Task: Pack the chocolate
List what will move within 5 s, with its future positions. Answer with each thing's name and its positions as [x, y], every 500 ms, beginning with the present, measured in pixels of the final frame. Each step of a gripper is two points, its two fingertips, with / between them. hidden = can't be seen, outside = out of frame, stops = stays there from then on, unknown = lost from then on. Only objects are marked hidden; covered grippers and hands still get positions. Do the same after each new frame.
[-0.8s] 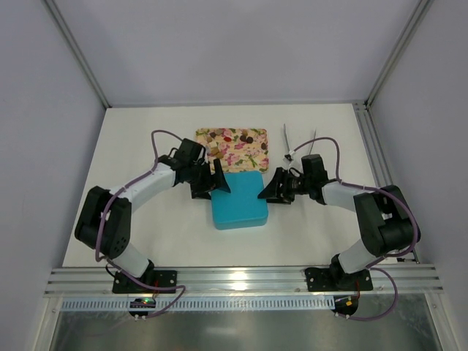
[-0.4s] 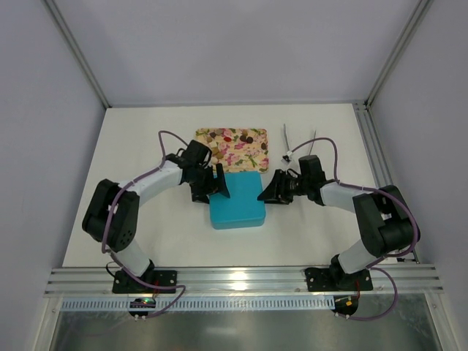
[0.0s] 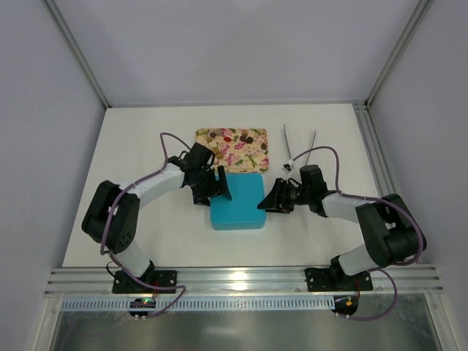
teal square box with lid: [237, 201] [239, 203] [240, 204] [240, 204] [240, 204] [240, 204] [243, 204] [247, 203] stops
robot's left gripper: [212, 205]/[231, 199] [212, 207]/[232, 201] [209, 202]/[231, 199] [210, 191]/[231, 188] [212, 191]/[233, 187] [213, 193]/[232, 188] [216, 195]/[233, 190] [219, 196]/[236, 189] [220, 197]/[234, 190] [207, 191]/[225, 187] [187, 168]/[209, 165]
robot's right gripper: [258, 207]/[264, 209] [259, 206]/[266, 209] [259, 179]/[267, 184] [258, 181]/[267, 186] [258, 181]/[264, 185] [259, 181]/[263, 184] [260, 178]/[266, 181] [260, 176]/[268, 180] [260, 176]/[269, 180] [268, 169]/[278, 173] [292, 147]/[307, 149]

